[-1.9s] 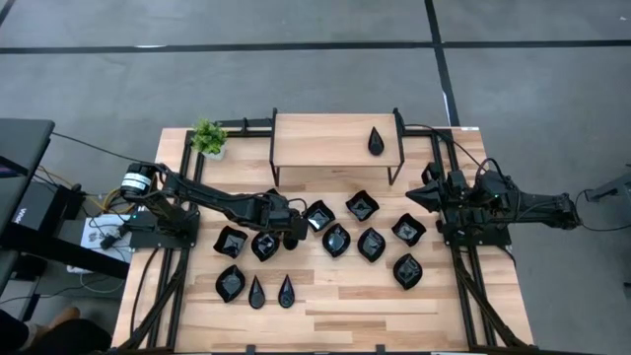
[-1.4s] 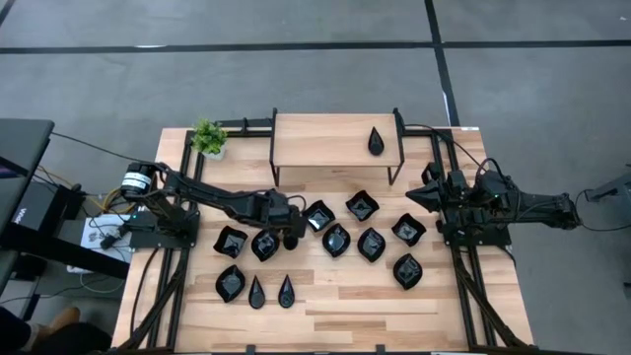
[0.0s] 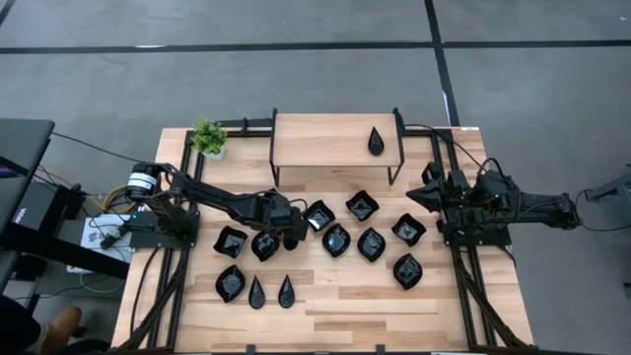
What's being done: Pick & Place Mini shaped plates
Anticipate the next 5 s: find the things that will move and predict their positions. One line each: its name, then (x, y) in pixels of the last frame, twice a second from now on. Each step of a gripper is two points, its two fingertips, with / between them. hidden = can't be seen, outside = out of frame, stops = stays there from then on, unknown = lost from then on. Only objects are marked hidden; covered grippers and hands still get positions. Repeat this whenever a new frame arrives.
black teardrop dish: (290, 237) (292, 237) (294, 237) (296, 236) (303, 227) (317, 207) (324, 191) (330, 176) (335, 167) stops
robot's left gripper: (288, 230)/(293, 231) (288, 231)/(293, 232) (290, 231)/(291, 231) (292, 232)/(292, 232) (300, 224)/(300, 224) (317, 196)/(317, 196) (330, 170)/(330, 171) (329, 160)/(329, 160) (332, 162)/(332, 162) stops
robot's right gripper: (405, 193)/(405, 193) (406, 193)/(406, 193) (406, 193)/(406, 193) (406, 193)/(406, 193) (406, 192)/(406, 192) (406, 185)/(406, 185) (382, 187)/(382, 187) (358, 175)/(358, 174) (344, 172)/(346, 167) stops

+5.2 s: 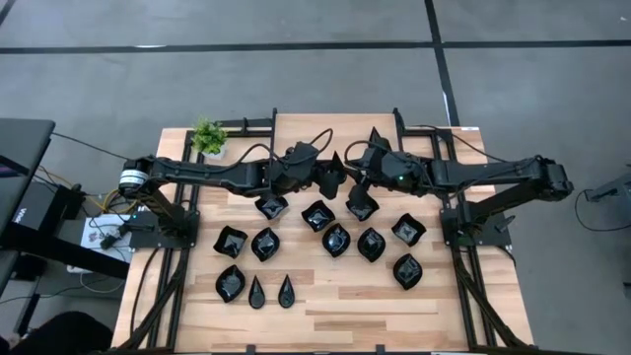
black teardrop dish: (338, 169) (339, 168) (340, 168) (342, 169) (347, 163) (361, 150) (376, 138) stops
robot's left gripper: (334, 162)/(334, 162) (334, 162)/(334, 162) (335, 161)/(335, 161) (334, 159)/(338, 162) (330, 159)/(335, 164) (322, 167)/(326, 171) (320, 169)/(325, 173) (302, 165)/(306, 169) (281, 167)/(284, 171) stops
robot's right gripper: (342, 166)/(345, 162) (342, 164)/(343, 162) (343, 162)/(343, 162) (344, 163)/(344, 163) (349, 155)/(349, 155) (375, 131)/(375, 131) (377, 132)/(377, 132) stops

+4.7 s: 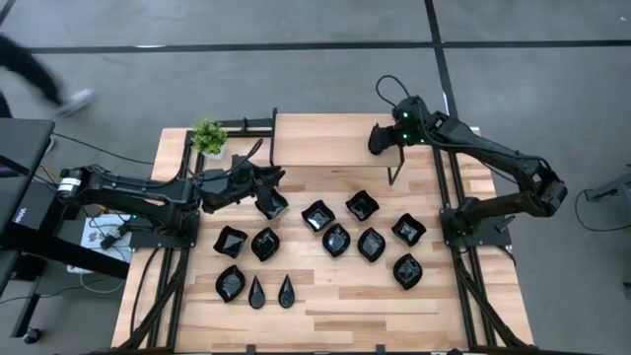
robot's left gripper: (282, 168)/(285, 172) (282, 167)/(285, 172) (282, 167)/(285, 171) (287, 179)/(289, 184) (288, 208)/(289, 214) (286, 222)/(286, 228) (284, 235)/(283, 241) (269, 264)/(269, 268) (271, 279)/(274, 281) (262, 292)/(267, 292) (254, 292)/(260, 293)
robot's right gripper: (379, 135)/(379, 135) (379, 135)/(380, 135) (378, 133)/(382, 132) (394, 138)/(398, 137) (395, 165)/(397, 163) (389, 189)/(389, 186) (414, 177)/(413, 175) (414, 179)/(413, 176) (416, 183)/(414, 180) stops

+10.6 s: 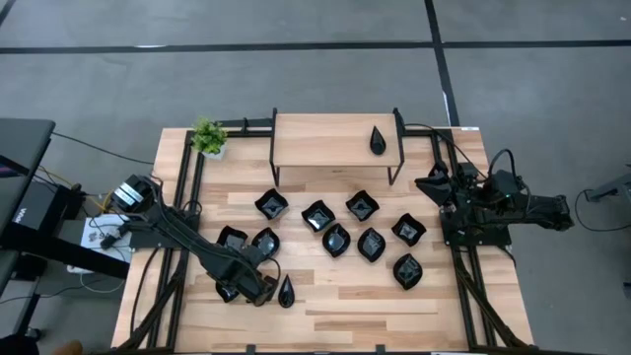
black teardrop dish: (259, 292) (260, 290) (260, 290) (263, 288) (266, 287) (271, 284) (300, 255) (324, 207) (326, 180) (325, 174) (325, 174)
robot's left gripper: (255, 282)/(255, 282) (257, 279)/(257, 279) (255, 278)/(259, 280) (254, 280)/(260, 283) (258, 282)/(261, 283) (261, 281)/(261, 281) (295, 250)/(295, 250) (324, 198)/(324, 198) (322, 170)/(323, 170) stops
robot's right gripper: (416, 184)/(414, 181) (416, 184)/(415, 181) (416, 184)/(415, 181) (416, 184)/(415, 181) (416, 184)/(415, 181) (416, 184)/(415, 181) (424, 178)/(422, 175) (401, 196)/(400, 193) (357, 187)/(358, 184) (334, 174)/(336, 170) (333, 170)/(336, 162)

